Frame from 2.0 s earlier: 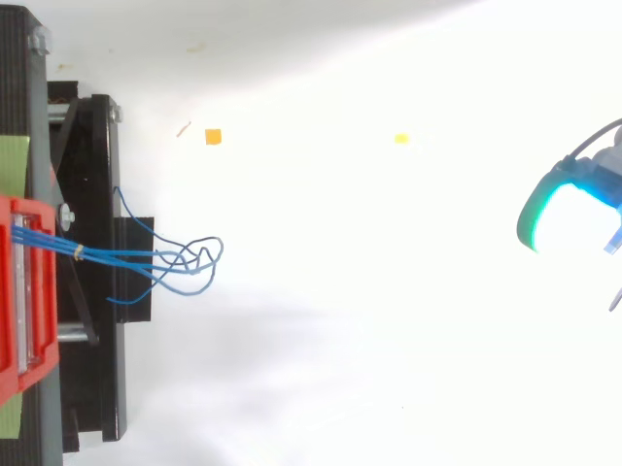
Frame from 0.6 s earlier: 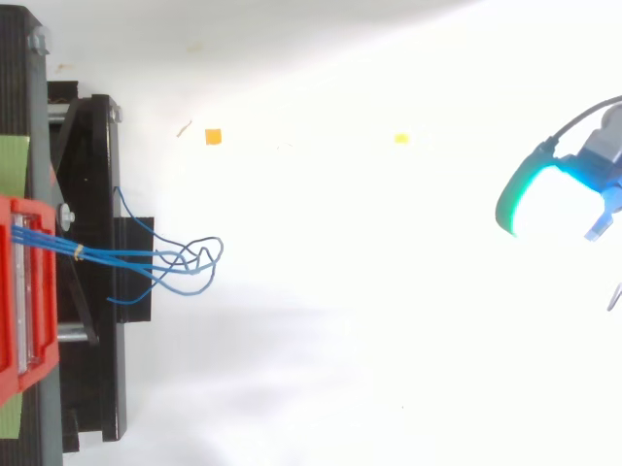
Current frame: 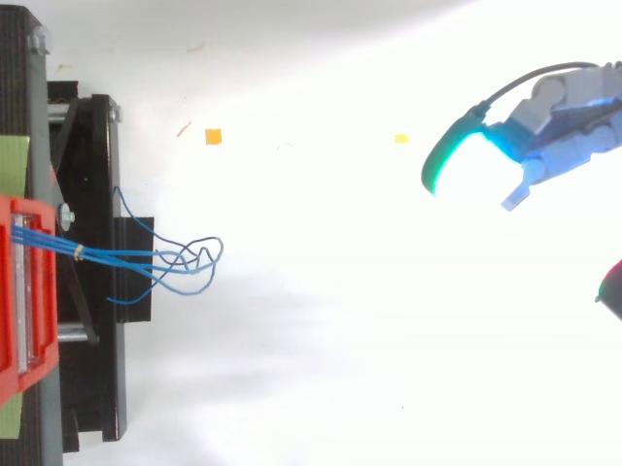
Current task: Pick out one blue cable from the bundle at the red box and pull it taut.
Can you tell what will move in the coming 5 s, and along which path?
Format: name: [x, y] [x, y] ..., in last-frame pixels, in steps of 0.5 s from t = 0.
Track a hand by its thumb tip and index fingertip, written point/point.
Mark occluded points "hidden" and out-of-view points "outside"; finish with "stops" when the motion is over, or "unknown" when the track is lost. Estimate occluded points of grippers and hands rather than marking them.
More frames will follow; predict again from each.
robot hand: [599, 293]/[448, 207] [554, 303]/[411, 214] [496, 290]/[370, 202] [437, 277]/[329, 191] [395, 273]/[298, 188] [363, 275]/[274, 191] [331, 277]/[250, 195] [281, 279]/[207, 208] [227, 281]/[159, 224] [172, 283]/[111, 240] [154, 294]/[93, 260]

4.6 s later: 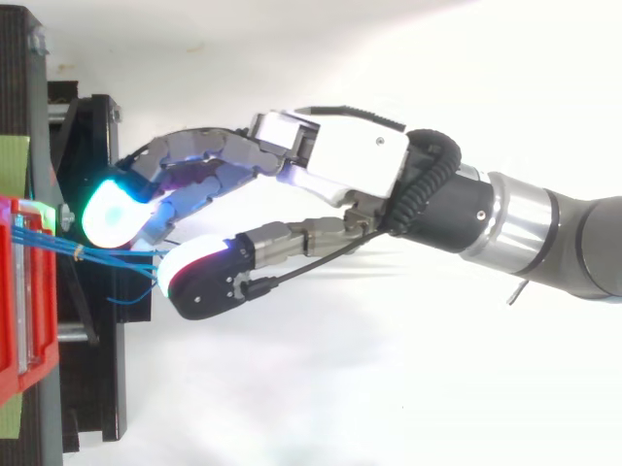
blue cable: [155, 254] [154, 255] [152, 256] [151, 256] [151, 255] [151, 254] [151, 253] [152, 254] [155, 262] [153, 271] [147, 280]
pair of blue cables: [134, 264] [132, 265] [130, 266] [128, 267] [129, 267] [130, 266] [130, 266] [131, 266] [134, 271] [134, 280] [130, 288]
robot hand: [161, 283]/[101, 244] [152, 296]/[91, 264] [143, 309]/[82, 284] [134, 322]/[72, 304] [139, 316]/[78, 300] [145, 310]/[84, 297] [150, 304]/[92, 294] [157, 298]/[102, 289] [167, 309]/[115, 299] [163, 322]/[108, 309] [150, 331]/[93, 318]

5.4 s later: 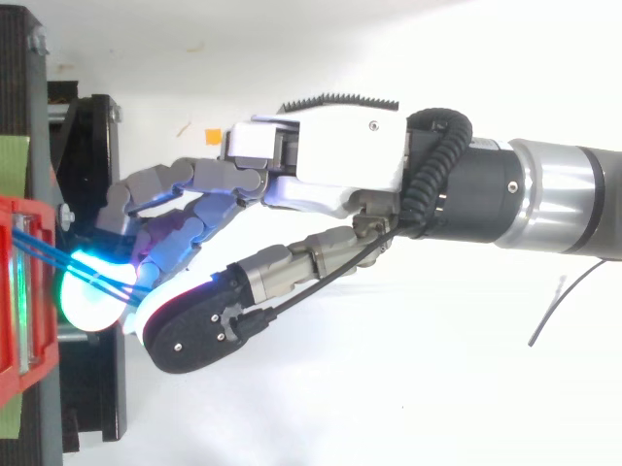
blue cable: [141, 288] [144, 283] [144, 293] [148, 299] [153, 304] [158, 312] [162, 315] [165, 315] [167, 307] [169, 296] [170, 295]
pair of blue cables: [126, 295] [130, 287] [130, 297] [136, 302] [142, 308] [147, 317] [152, 322] [155, 322] [157, 324] stops
robot hand: [141, 340]/[85, 328] [139, 330]/[104, 330] [148, 332]/[107, 337] [151, 339]/[114, 342] [155, 347]/[120, 347] [162, 360]/[126, 355] [170, 372]/[129, 356] [181, 385]/[137, 362] [189, 393]/[134, 362] [197, 400]/[128, 360] [178, 368]/[129, 360]

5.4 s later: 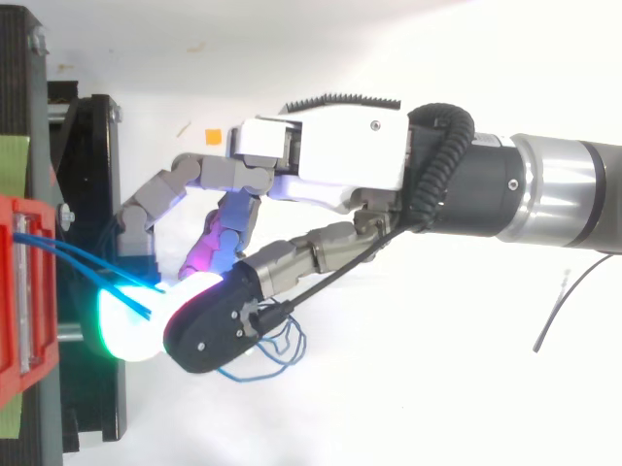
blue cable: [171, 294] [174, 298] [175, 286] [180, 285] [180, 282] [179, 279] [179, 279] [179, 279] [180, 281] [181, 282] [183, 290]
pair of blue cables: [163, 322] [163, 327] [159, 331] [137, 315] [131, 311] [130, 311] [130, 311] [130, 311] [129, 308] stops
robot hand: [163, 342]/[130, 359] [179, 361]/[147, 344] [204, 377]/[162, 339] [222, 382]/[178, 343] [199, 351]/[169, 334] [176, 326]/[159, 327] [170, 322]/[159, 328] [166, 319]/[159, 331] [165, 324]/[159, 333] [163, 321]/[158, 335] [164, 331]/[159, 340]

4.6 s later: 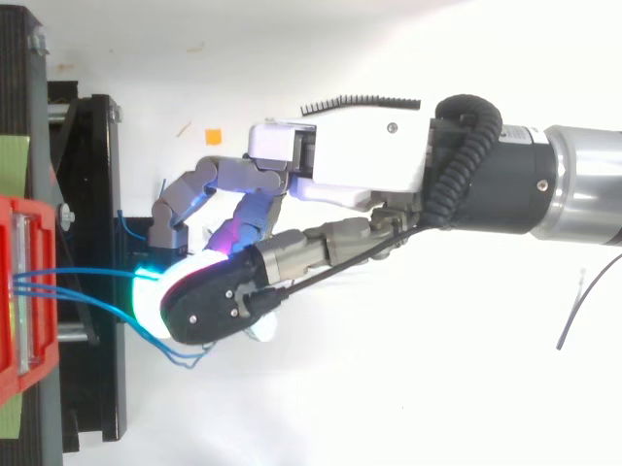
blue cable: [181, 281] [184, 292] [185, 298] [187, 309] [190, 341] [198, 337] [198, 324] [198, 300] [199, 277] [200, 282] [201, 288]
robot hand: [161, 315]/[158, 336] [164, 335]/[159, 341] [167, 346]/[160, 345] [172, 362]/[164, 355] [188, 402]/[178, 391] [205, 413]/[194, 402] [205, 389]/[201, 388] [197, 342]/[195, 350] [187, 294]/[181, 307] [190, 310]/[180, 312] [193, 325]/[178, 316]

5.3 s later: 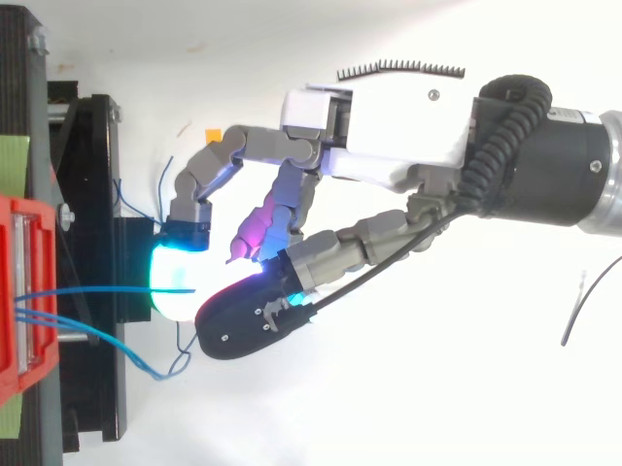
blue cable: [202, 291] [203, 298] [206, 307] [220, 319] [242, 309] [256, 289] [252, 292] stops
pair of blue cables: [130, 295] [130, 295] [130, 296] [132, 293] [135, 279] [138, 269] stops
robot hand: [194, 334]/[177, 319] [197, 343]/[181, 325] [204, 354]/[190, 334] [237, 365]/[225, 346] [281, 355]/[266, 335] [312, 335]/[294, 319] [307, 342]/[288, 322] [302, 345]/[283, 323] stops

